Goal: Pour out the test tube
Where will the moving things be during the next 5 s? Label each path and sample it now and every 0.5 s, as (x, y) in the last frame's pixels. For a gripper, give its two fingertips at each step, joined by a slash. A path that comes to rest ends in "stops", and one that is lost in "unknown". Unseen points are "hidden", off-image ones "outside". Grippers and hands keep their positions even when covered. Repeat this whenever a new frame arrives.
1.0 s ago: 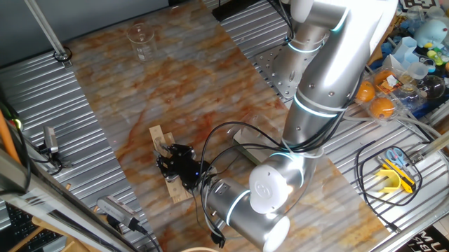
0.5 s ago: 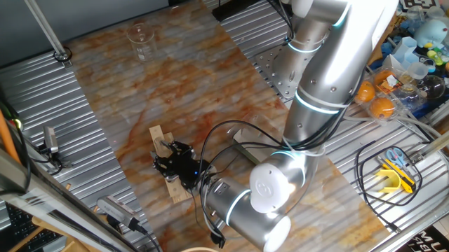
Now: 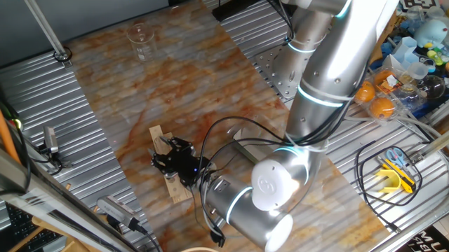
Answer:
gripper: (160, 139)/(151, 149) (158, 131)/(148, 141) (152, 117)/(142, 126) (143, 95)/(133, 102) (136, 84)/(136, 84) (136, 80)/(136, 80) (137, 80)/(137, 80) (136, 83)/(136, 83) stops

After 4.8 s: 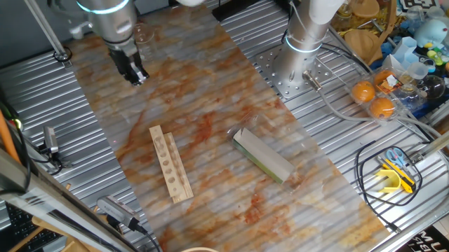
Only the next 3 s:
gripper: (137, 85)/(137, 85) (128, 77)/(128, 77) (121, 68)/(121, 68) (121, 69)/(121, 69) (123, 70)/(123, 70) stops

